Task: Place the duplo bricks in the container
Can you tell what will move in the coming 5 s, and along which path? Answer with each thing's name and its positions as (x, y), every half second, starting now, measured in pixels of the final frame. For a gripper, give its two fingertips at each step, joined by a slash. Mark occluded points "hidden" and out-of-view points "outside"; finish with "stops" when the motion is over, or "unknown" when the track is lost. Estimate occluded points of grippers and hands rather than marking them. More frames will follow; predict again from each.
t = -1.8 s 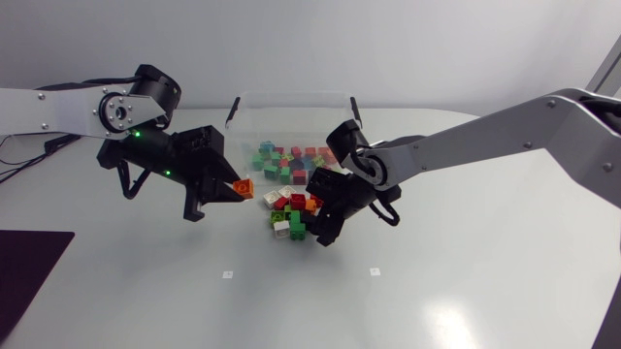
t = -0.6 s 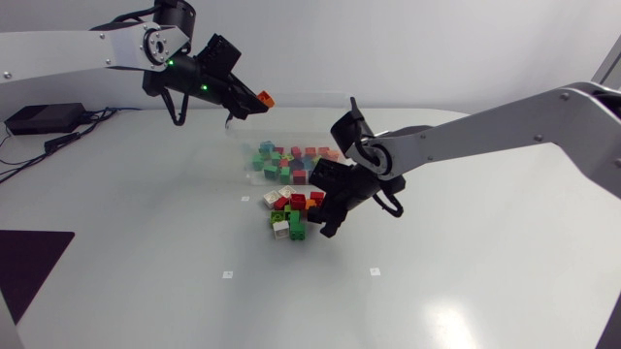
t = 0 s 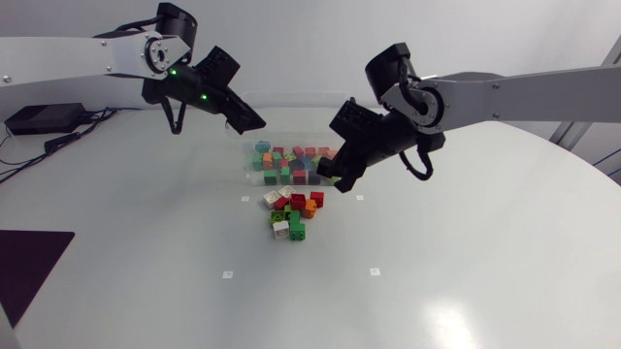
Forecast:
black duplo brick: (324, 168) (319, 114) (315, 103) (310, 155) (309, 166) stops
white duplo brick: (281, 230) (281, 230) (281, 230) (281, 230) (281, 232) (282, 236) (275, 245) (267, 252) (262, 249) (261, 204) (274, 127)
lime green duplo brick: (278, 218) (278, 218) (278, 218) (278, 218) (279, 220) (281, 223) (273, 232) (266, 238) (261, 236) (260, 192) (266, 118)
green duplo brick: (298, 232) (298, 232) (298, 232) (298, 232) (298, 232) (298, 232) (298, 232) (297, 232) (298, 231) (307, 221) (319, 195)
robot's left gripper: (248, 110)/(267, 129) (251, 178)/(258, 211) (269, 199)/(272, 234) (281, 211)/(284, 247) (281, 227)/(282, 257) (281, 235)/(282, 250) (273, 247)/(274, 257) (265, 255)/(265, 269) (262, 253)/(262, 265) (260, 201)/(261, 212) (271, 129)/(274, 137)
robot's right gripper: (327, 177)/(331, 170) (321, 125)/(327, 119) (316, 113)/(322, 108) (313, 123)/(334, 111) (313, 172)/(334, 151) (306, 240)/(319, 212) (297, 245)/(307, 218) (296, 246)/(306, 219) (299, 243)/(303, 232) (311, 231)/(314, 223) (321, 206)/(325, 198)

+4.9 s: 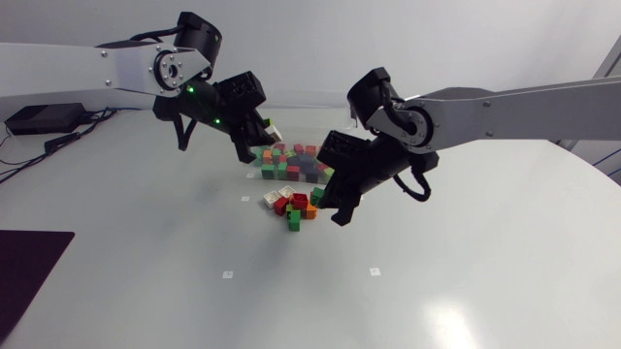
white duplo brick: (273, 134) (278, 98) (274, 101) (286, 140) (294, 157) stops
lime green duplo brick: (266, 125) (269, 90) (266, 95) (275, 132) (285, 148) (287, 148) (288, 149) (289, 149) hidden hidden hidden
green duplo brick: (318, 197) (320, 189) (322, 187) (322, 187) (316, 149) (308, 115) (307, 115) (324, 162) stops
robot's left gripper: (270, 136)/(273, 145) (275, 119)/(279, 127) (270, 110)/(275, 115) (270, 113)/(280, 125) (243, 56)/(268, 79) (227, 105)/(251, 130) (205, 112)/(228, 132) (194, 101)/(219, 118) (206, 116)/(228, 131) (222, 121)/(243, 137) (229, 113)/(251, 133)
robot's right gripper: (320, 209)/(324, 201) (324, 204)/(327, 196) (324, 198)/(328, 190) (324, 201)/(328, 192) (318, 176)/(323, 168) (303, 115)/(310, 109) (300, 116)/(315, 107) (279, 117)/(306, 102) (272, 123)/(299, 109) (281, 150)/(306, 134) (282, 141)/(307, 124)

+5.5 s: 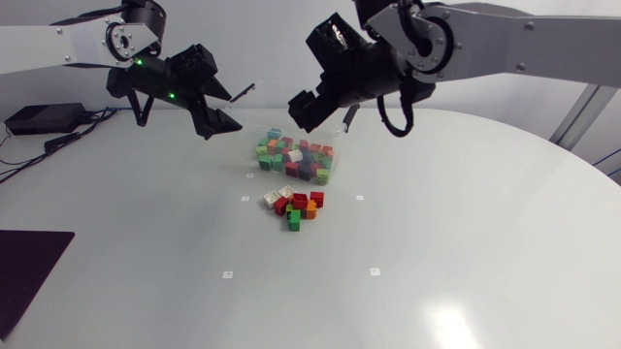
robot's left gripper: (233, 102)/(243, 134) (245, 107)/(247, 139) (244, 122)/(241, 148) (246, 128)/(242, 155) (250, 132)/(246, 158) (258, 115)/(258, 143) (217, 65)/(235, 105) (238, 181)/(252, 206) (256, 194)/(272, 215) (262, 192)/(277, 210) (267, 203)/(274, 211)
robot's right gripper: (288, 119)/(318, 96) (308, 152)/(336, 123) (311, 155)/(339, 126) (311, 154)/(340, 125) (313, 156)/(342, 126) (314, 154)/(343, 124) (318, 156)/(347, 125) (313, 176)/(342, 143) (304, 194)/(331, 162) (298, 224)/(325, 203) (291, 216)/(318, 202)

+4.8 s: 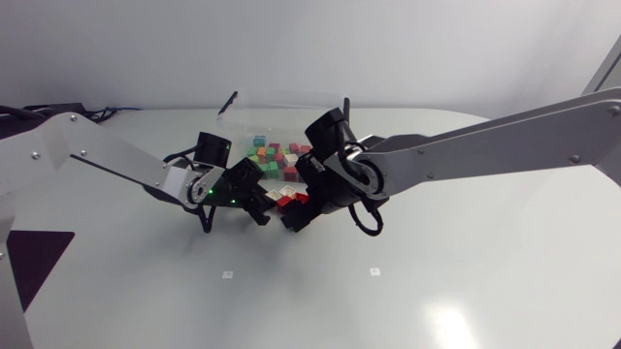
white duplo brick: (274, 198) (263, 214) (243, 187) (224, 130) (237, 98) (258, 119) (282, 142) stops
red duplo brick: (300, 201) hidden (300, 203) (301, 202) (310, 175) (318, 133) (318, 104) (313, 110) (312, 133) (311, 157) (310, 162)
robot's left gripper: (269, 199)/(276, 207) (261, 215)/(267, 223) (240, 188)/(248, 198) (222, 133)/(232, 142) (233, 101)/(242, 107) (249, 103)/(267, 114) (243, 115)/(267, 138) (254, 160)/(271, 190) (264, 187)/(274, 219) (283, 196)/(286, 229) (286, 202)/(284, 235)
robot's right gripper: (289, 221)/(316, 205) (289, 215)/(314, 204) (292, 208)/(310, 201) (299, 208)/(310, 204) (299, 176)/(311, 172) (308, 132)/(321, 129) (309, 103)/(321, 101) (305, 108)/(317, 107) (303, 108)/(331, 102) (323, 164)/(352, 149) (313, 212)/(338, 196)

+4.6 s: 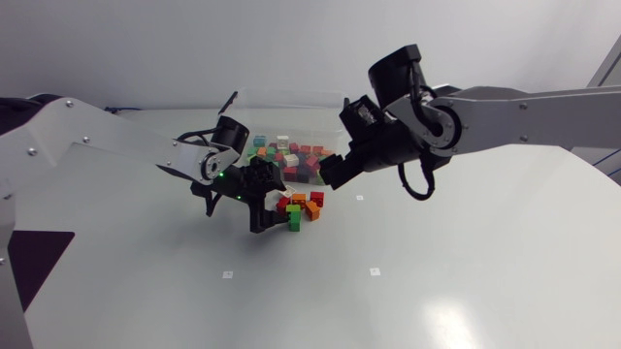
red duplo brick: (283, 207) (282, 214) (280, 222) (279, 230) (277, 238) (275, 245) (274, 235) (268, 139) (265, 145) (263, 151) (260, 158)
orange duplo brick: (312, 210) (314, 211) (315, 211) (316, 212) (316, 212) (316, 213) (316, 185) (313, 130) (314, 141) (315, 153) (317, 161)
robot's left gripper: (286, 193)/(288, 227) (285, 205)/(283, 237) (284, 220)/(280, 247) (281, 231)/(277, 254) (280, 240)/(276, 259) (277, 239)/(274, 255) (274, 229)/(272, 243) (265, 134)/(270, 146) (259, 92)/(267, 99) (262, 89)/(272, 96) (250, 85)/(274, 103)
robot's right gripper: (319, 179)/(347, 163) (313, 218)/(337, 202) (307, 211)/(328, 197) (309, 213)/(325, 202) (310, 220)/(320, 212) (315, 221)/(321, 216) (318, 194)/(325, 189) (312, 143)/(319, 139) (306, 114)/(315, 111) (310, 112)/(318, 109) (306, 114)/(334, 105)

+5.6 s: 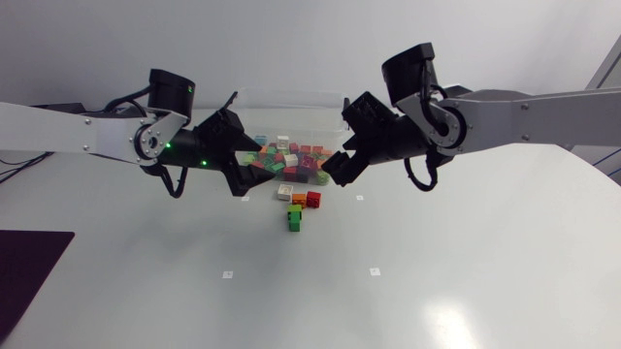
white duplo brick: (285, 193) (285, 193) (285, 192) (285, 191) (281, 190) (263, 180) (255, 132) (266, 96) (267, 155) hidden hidden
red duplo brick: (313, 199) (314, 199) (314, 199) (315, 199) (315, 199) (315, 199) (313, 196) (311, 179) (313, 136) (312, 116) (309, 103)
robot's left gripper: (263, 151)/(276, 180) (267, 188)/(285, 210) (271, 187)/(293, 204) (275, 191)/(292, 200) (274, 198)/(283, 203) (257, 188)/(266, 194) (249, 129)/(259, 135) (260, 104)/(270, 108) (254, 109)/(278, 119) (245, 132)/(268, 152) (265, 187)/(277, 218)
robot's right gripper: (320, 172)/(344, 151) (319, 199)/(338, 176) (318, 201)/(337, 178) (318, 208)/(335, 185) (314, 213)/(329, 190) (311, 212)/(321, 194) (315, 212)/(318, 205) (313, 191)/(317, 184) (312, 153)/(317, 146) (305, 113)/(312, 107) (304, 112)/(311, 108)

